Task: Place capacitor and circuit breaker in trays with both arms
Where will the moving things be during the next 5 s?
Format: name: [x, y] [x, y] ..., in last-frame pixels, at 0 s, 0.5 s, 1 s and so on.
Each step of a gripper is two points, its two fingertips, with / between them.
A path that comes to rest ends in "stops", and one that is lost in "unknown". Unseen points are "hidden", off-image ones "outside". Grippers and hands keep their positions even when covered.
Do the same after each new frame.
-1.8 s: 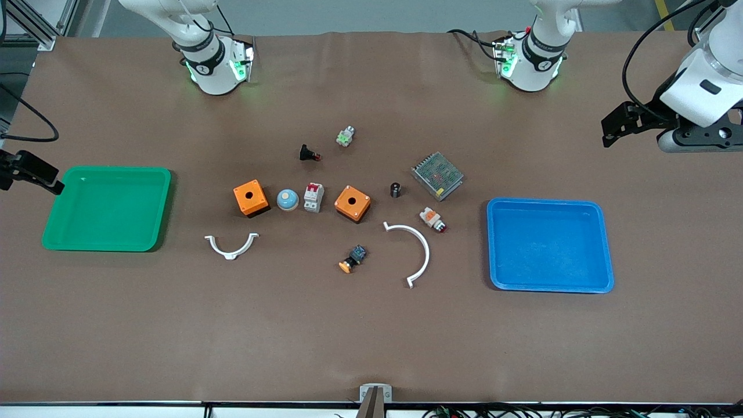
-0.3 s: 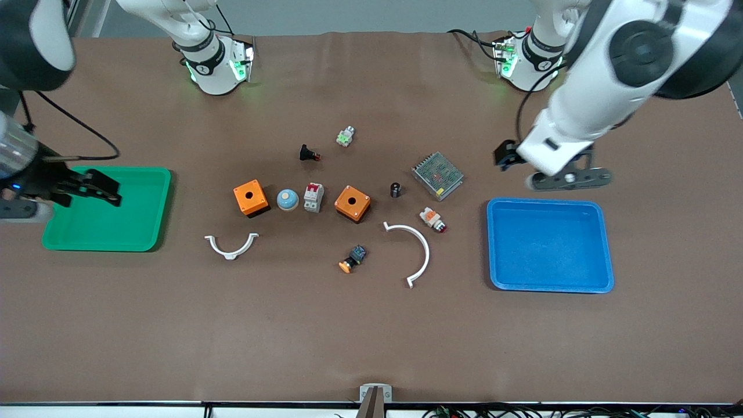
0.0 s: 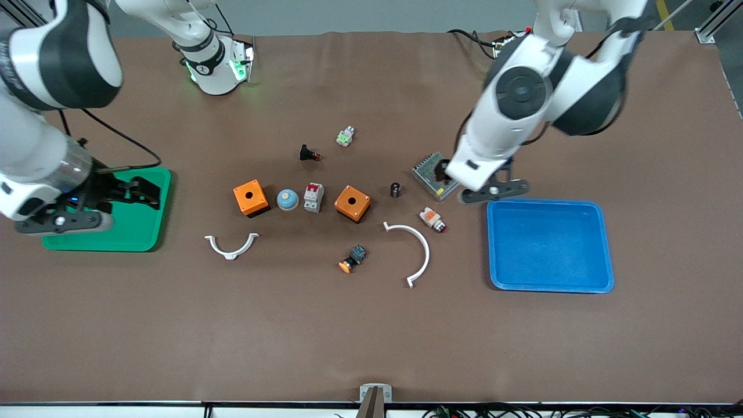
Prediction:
small black cylindrical capacitor: [396, 189] [396, 189] hidden hidden hidden hidden hidden hidden [521, 236] [548, 243] [550, 244]
white and red circuit breaker: [313, 197] [313, 197] [313, 197] [313, 197] [313, 197] [313, 197] [308, 197] [279, 193] [189, 186] [110, 191] [95, 204]
robot's left gripper: [446, 181]/[484, 175] [399, 189]/[429, 180] [386, 192]/[409, 183] [386, 189]/[404, 182] [387, 190]/[403, 184] [390, 190]/[400, 186] [398, 200]/[408, 196] [467, 222]/[477, 217] [537, 235]/[547, 229] [546, 239]/[556, 234] [547, 242]/[560, 235]
robot's right gripper: [113, 209]/[157, 205] [207, 198]/[246, 195] [262, 197]/[297, 197] [278, 193]/[311, 194] [292, 194]/[322, 196] [299, 194]/[327, 196] [307, 197]/[320, 198] [285, 193]/[297, 196] [174, 182]/[189, 185] [89, 187]/[104, 188] [85, 209]/[99, 209]

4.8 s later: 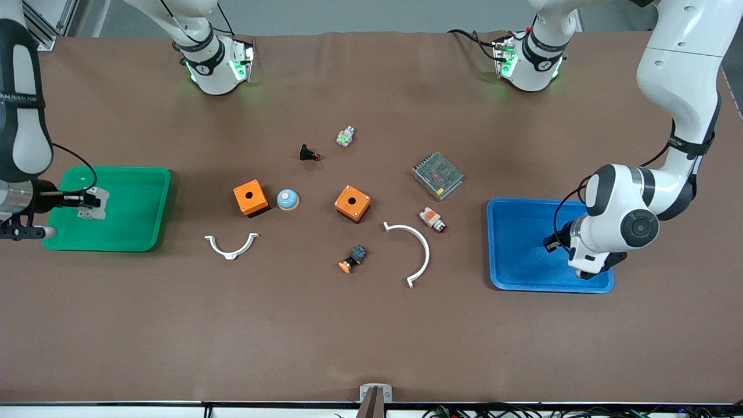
white and red circuit breaker: [93, 203] [99, 205] [105, 208] stops
robot's left gripper: [548, 240]/[557, 235] [545, 253]/[570, 239] [577, 254]/[613, 242] [615, 227]/[663, 221] [624, 201]/[676, 198] [624, 175]/[676, 175] [620, 156]/[671, 156] [614, 146]/[664, 146] [603, 144]/[652, 145] stops
robot's right gripper: [83, 203]/[97, 203] [85, 211]/[98, 211] [89, 213]/[102, 213] [96, 207]/[110, 207] [75, 207]/[106, 206] [78, 194]/[116, 196] [54, 182]/[97, 184] [25, 183]/[73, 185] [11, 183]/[61, 185] [4, 183]/[55, 186] outside/[47, 187]

